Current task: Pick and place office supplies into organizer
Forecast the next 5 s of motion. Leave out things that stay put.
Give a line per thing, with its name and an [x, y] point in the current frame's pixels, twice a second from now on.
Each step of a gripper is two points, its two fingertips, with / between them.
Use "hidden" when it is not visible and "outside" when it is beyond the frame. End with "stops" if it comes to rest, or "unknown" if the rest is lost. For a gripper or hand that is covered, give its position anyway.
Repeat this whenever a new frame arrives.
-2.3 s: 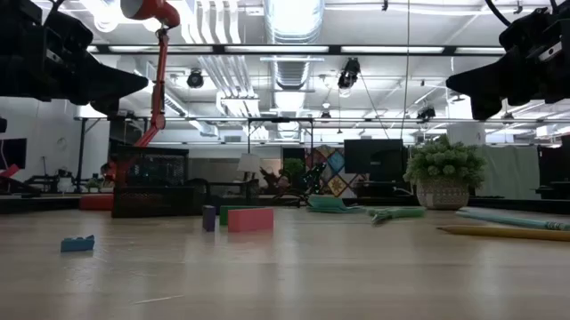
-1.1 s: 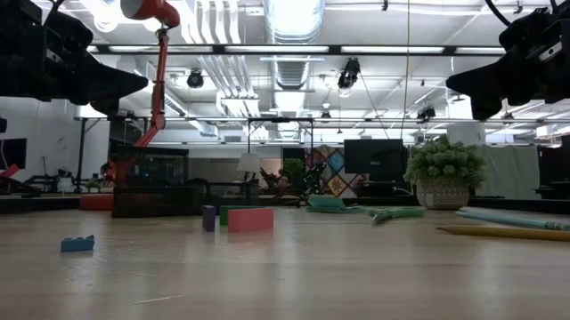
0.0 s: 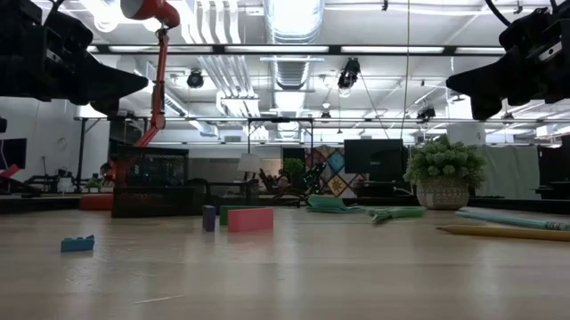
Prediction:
robot's left gripper: [143, 86]/[143, 86] [143, 86]/[143, 86] [143, 86]/[143, 86] [143, 86]/[143, 86] [141, 85]/[141, 85] [141, 86]/[141, 86] [141, 86]/[141, 86] [141, 79]/[141, 79] [150, 60]/[147, 54] [162, 43]/[158, 30] [170, 29]/[167, 19]
robot's right gripper: [448, 85]/[447, 85] [448, 85]/[447, 85] [448, 85]/[447, 85] [448, 85]/[447, 86] [448, 85]/[447, 85] [448, 85]/[447, 85] [447, 84]/[447, 85] [447, 81]/[446, 81] [443, 75]/[438, 82] [432, 63]/[431, 73] [398, 68]/[401, 74]

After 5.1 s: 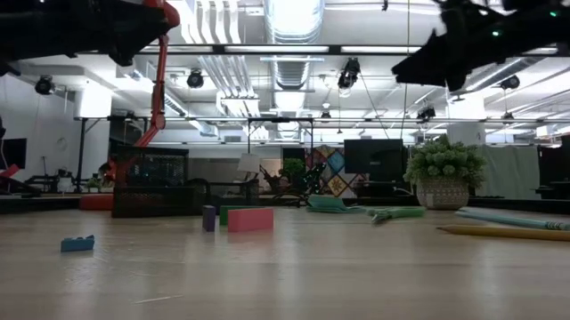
robot's right gripper: [389, 75]/[394, 81] [345, 98]/[353, 102] [316, 135]/[329, 135] [312, 186]/[326, 181] [304, 180]/[317, 176] [310, 192]/[322, 187] [316, 197]/[328, 190] [322, 203]/[333, 196] [323, 203]/[333, 197] [326, 207]/[332, 204] [330, 208]/[331, 207]

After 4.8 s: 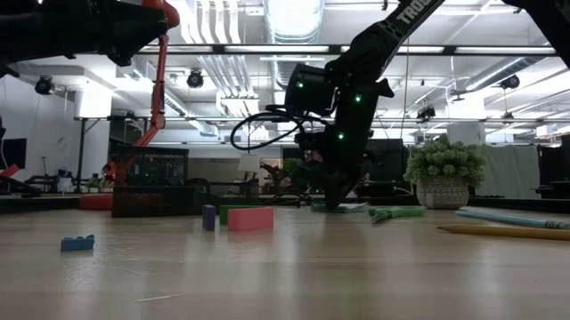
teal sticky note pad: [338, 207] [338, 206] [324, 205] [320, 196] [313, 186] [303, 173] [292, 160] [277, 149] [263, 138] [244, 126] [233, 185]
robot's right gripper: [328, 208]/[331, 206] [329, 207]/[329, 207] [318, 200]/[318, 200] [316, 184]/[316, 184] [315, 174]/[315, 174] [306, 158]/[306, 158] [292, 140]/[292, 140] [278, 127]/[278, 127] [263, 116]/[263, 116] [243, 100]/[243, 100] [232, 90]/[232, 90]

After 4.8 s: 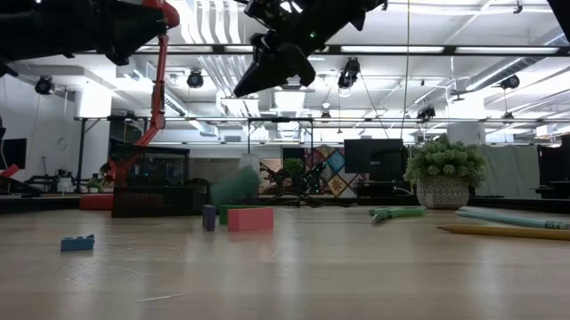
teal sticky note pad: [234, 187] [231, 183] [231, 183] [231, 184] [231, 185] [230, 188] [228, 194] [226, 199] stops
robot's right gripper: [234, 93]/[234, 93] [234, 92]/[234, 92] [238, 100]/[235, 97] [236, 150]/[229, 141] [233, 166]/[225, 155] [238, 181]/[231, 170] [234, 178]/[228, 169] [234, 162]/[235, 156] [258, 158]/[259, 155] [280, 170]/[281, 168] [320, 183]/[320, 181]

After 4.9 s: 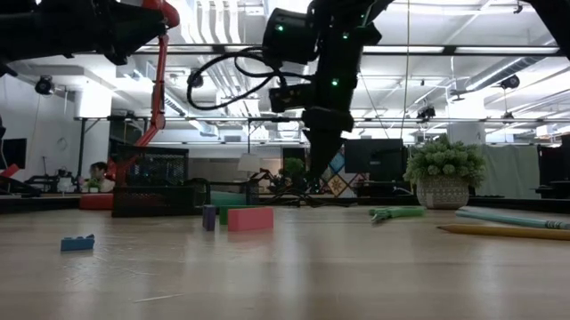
robot's right gripper: [313, 182]/[314, 180] [345, 176]/[347, 174] [389, 174]/[393, 173] [436, 185]/[443, 184] [463, 199]/[477, 197] [469, 209]/[484, 207] [467, 212]/[481, 211] [477, 228]/[492, 227] [479, 229]/[491, 227] [481, 229]/[493, 228] [490, 231]/[495, 230]

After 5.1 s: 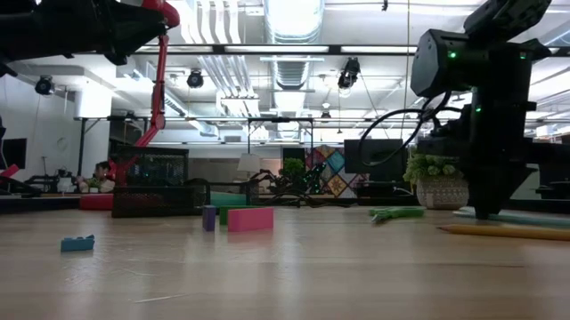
light teal pen: [518, 219] [516, 217] [495, 206] [425, 179] [342, 137] [295, 109] [254, 90] [212, 72] [192, 70] [190, 62] [184, 65]
robot's left gripper: [166, 29]/[165, 21] [166, 29]/[165, 21] [166, 29]/[165, 21] [166, 29]/[165, 20] [166, 29]/[165, 21] [163, 33]/[160, 23] [146, 32]/[142, 20] [142, 33]/[138, 21] stops
robot's right gripper: [493, 231]/[495, 231] [487, 224]/[487, 224] [469, 212]/[469, 212] [397, 176]/[397, 176] [314, 123]/[314, 123] [275, 86]/[275, 86] [268, 54]/[268, 54] [204, 47]/[204, 47] [188, 39]/[188, 39] stops

